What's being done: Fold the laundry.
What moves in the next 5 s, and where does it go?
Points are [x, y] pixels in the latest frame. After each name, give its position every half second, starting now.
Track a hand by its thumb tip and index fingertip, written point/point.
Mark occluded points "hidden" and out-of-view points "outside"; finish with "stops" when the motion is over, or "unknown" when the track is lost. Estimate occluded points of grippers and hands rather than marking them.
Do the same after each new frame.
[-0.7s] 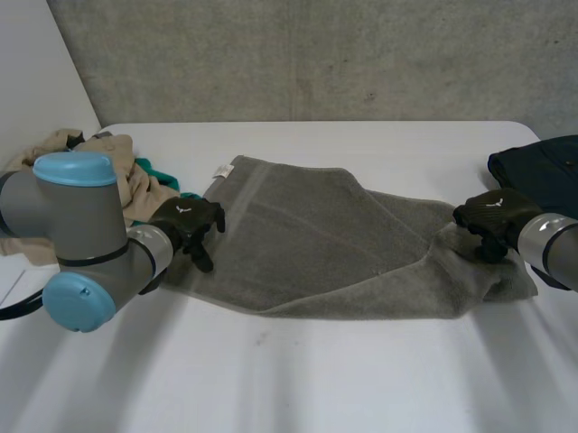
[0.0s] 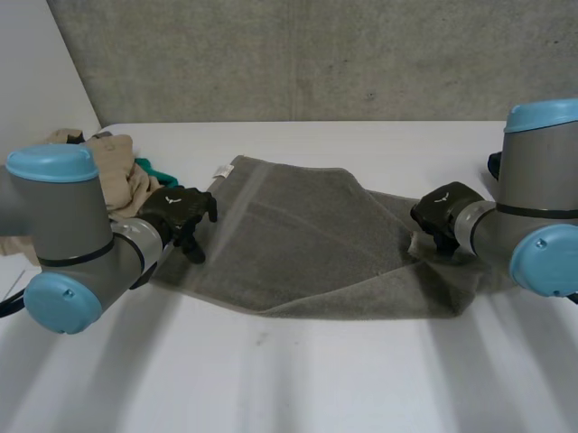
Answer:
gray towel: [322, 247] [336, 244] [345, 241] [346, 241] [339, 251] [324, 217] [288, 158] [247, 178] [211, 193] [202, 207] [288, 215]
left robot hand: [199, 260]/[214, 220] [186, 278]/[204, 237] [179, 288]/[198, 249] [180, 281]/[196, 254] [150, 284]/[163, 268] [92, 199]/[101, 183] [92, 83]/[96, 67] [131, 126]/[134, 104] [130, 49]/[137, 35] outside [61, 151]/[61, 127]
right robot hand: [438, 252]/[420, 231] [509, 249]/[496, 225] [553, 253]/[544, 227] [553, 261]/[547, 234] [560, 281]/[549, 257] [572, 311]/[553, 290] outside [453, 187]/[437, 134] [359, 235]/[350, 164] [327, 243]/[328, 209] [495, 172]/[488, 154]

